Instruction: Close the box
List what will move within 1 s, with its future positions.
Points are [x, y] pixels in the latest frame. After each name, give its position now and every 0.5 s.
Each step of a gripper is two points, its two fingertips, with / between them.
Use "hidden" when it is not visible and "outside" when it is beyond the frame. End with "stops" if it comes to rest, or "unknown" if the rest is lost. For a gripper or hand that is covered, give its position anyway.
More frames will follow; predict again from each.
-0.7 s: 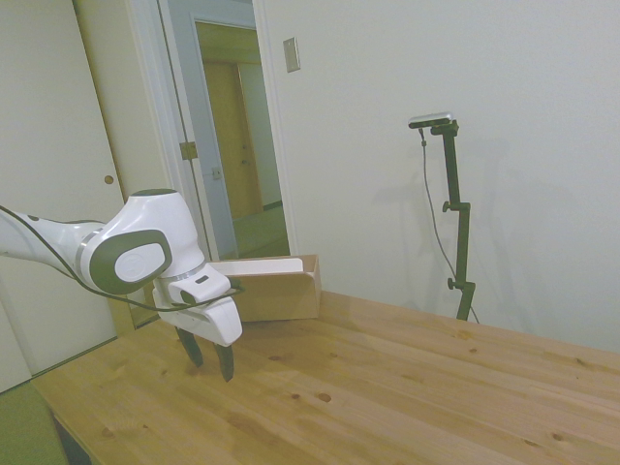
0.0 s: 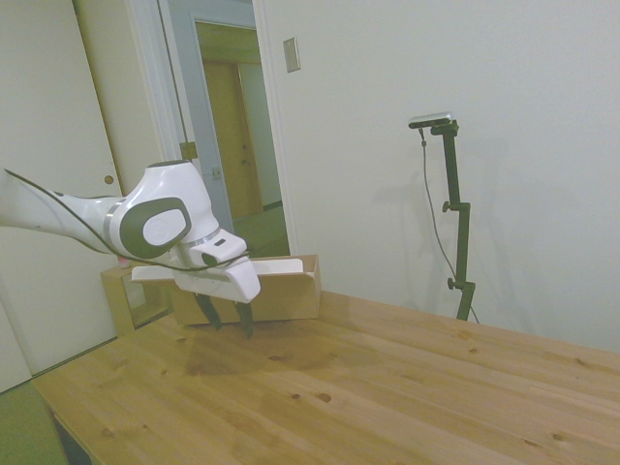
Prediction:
brown cardboard box: [238, 289] [237, 281] [237, 271]
robot gripper: [219, 328]/[249, 337] [248, 283]/[279, 282] [267, 246]/[298, 241]

